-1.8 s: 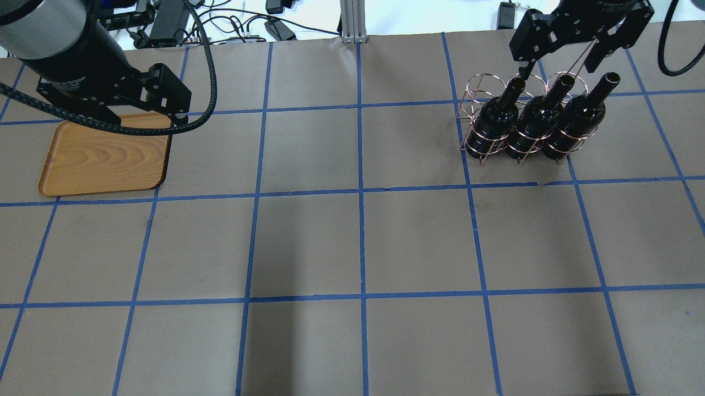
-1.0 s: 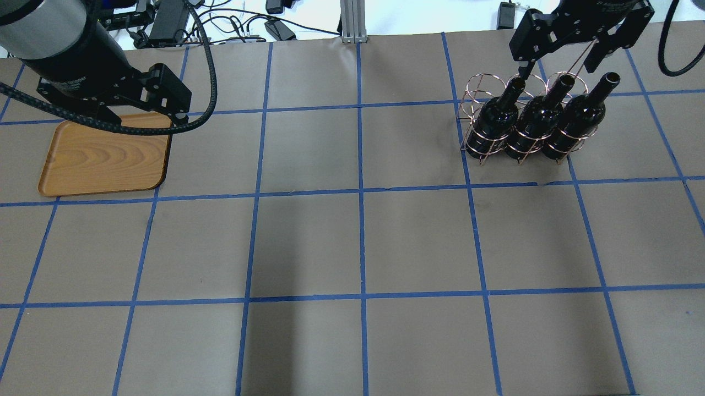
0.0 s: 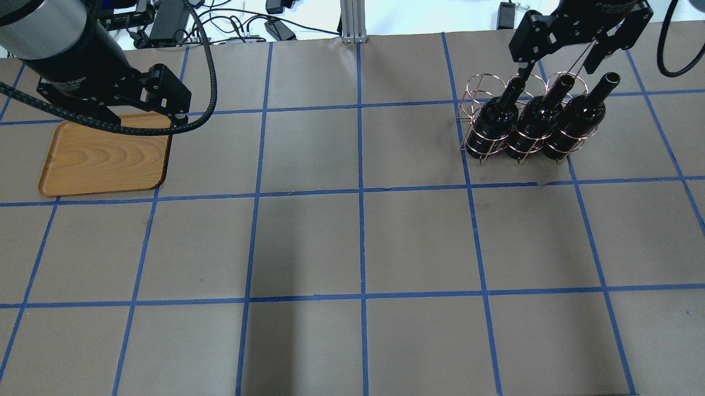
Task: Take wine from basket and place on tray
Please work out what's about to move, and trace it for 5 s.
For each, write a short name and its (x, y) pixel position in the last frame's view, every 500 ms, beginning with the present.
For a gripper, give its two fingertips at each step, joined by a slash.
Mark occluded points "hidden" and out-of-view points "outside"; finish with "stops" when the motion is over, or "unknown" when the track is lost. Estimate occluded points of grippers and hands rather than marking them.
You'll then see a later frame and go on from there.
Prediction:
dark wine bottle: (540, 118) (540, 118) (540, 118) (540, 118) (540, 118) (540, 118) (540, 118) (540, 118) (546, 109) (553, 97) (512, 136)
robot's right gripper: (524, 75)/(586, 69) (524, 76)/(585, 70) (524, 76)/(585, 69) (522, 77)/(583, 71) (522, 68)/(578, 61) (548, 67)/(597, 60) (543, 81)/(586, 75) (544, 87)/(575, 83) (554, 83)/(570, 81) (593, 36)/(614, 33) (586, 62)/(611, 60)

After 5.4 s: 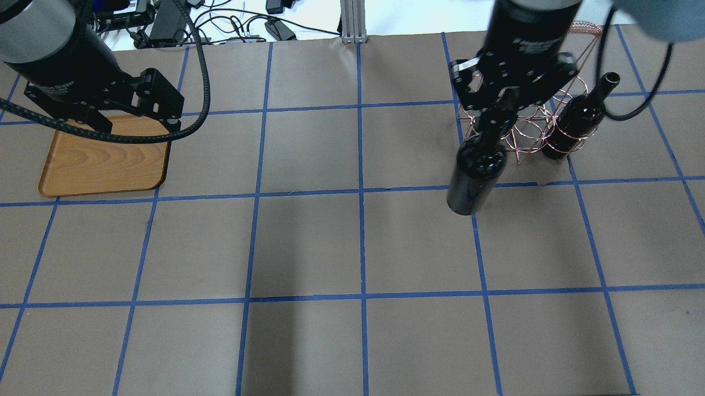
dark wine bottle: (479, 166) (380, 185) (322, 203) (300, 216) stops
robot's left gripper: (111, 131)/(175, 130) (67, 131)/(133, 130) (20, 138)/(89, 133) (10, 145)/(80, 139) (7, 146)/(78, 140) (19, 149)/(88, 140) (112, 156)/(174, 136) (213, 169)/(271, 157) (242, 179)/(296, 168) (257, 181)/(308, 171) (277, 196)/(322, 187)
robot's right gripper: (476, 126)/(499, 125) (358, 154)/(378, 154) (296, 171)/(315, 171) (280, 180)/(298, 180) (270, 188)/(298, 187) (321, 134)/(378, 130) (443, 83)/(504, 81) (465, 82)/(527, 80) (463, 77)/(524, 75) stops

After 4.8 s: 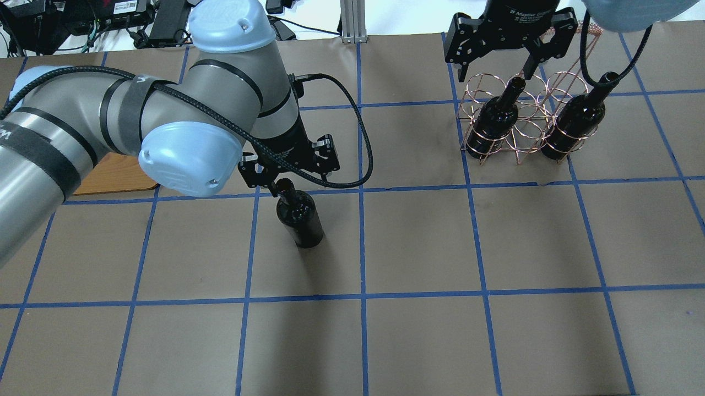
dark wine bottle: (300, 216) (300, 216) (300, 216) (300, 216) (300, 215) (293, 195) (258, 165) (194, 151) (118, 148) (105, 140) (112, 137)
robot's left gripper: (275, 190)/(322, 181) (276, 199)/(320, 191) (267, 197)/(306, 192) (271, 195)/(304, 191) (277, 194)/(298, 192) (276, 179)/(294, 177) (238, 139)/(256, 137) (156, 111)/(175, 109) (64, 115)/(80, 114) (53, 106)/(68, 106) (61, 106)/(76, 106)

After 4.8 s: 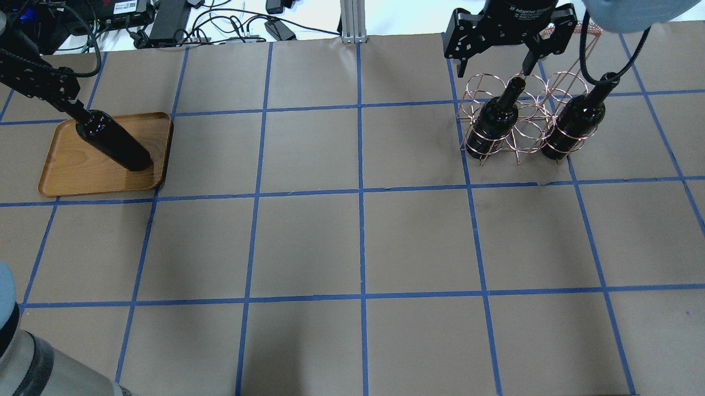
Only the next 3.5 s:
robot's left gripper: (59, 105)/(74, 106) (57, 106)/(80, 107) (28, 99)/(75, 101) (112, 102)/(166, 99) (142, 112)/(201, 108) (133, 116)/(196, 111) stops

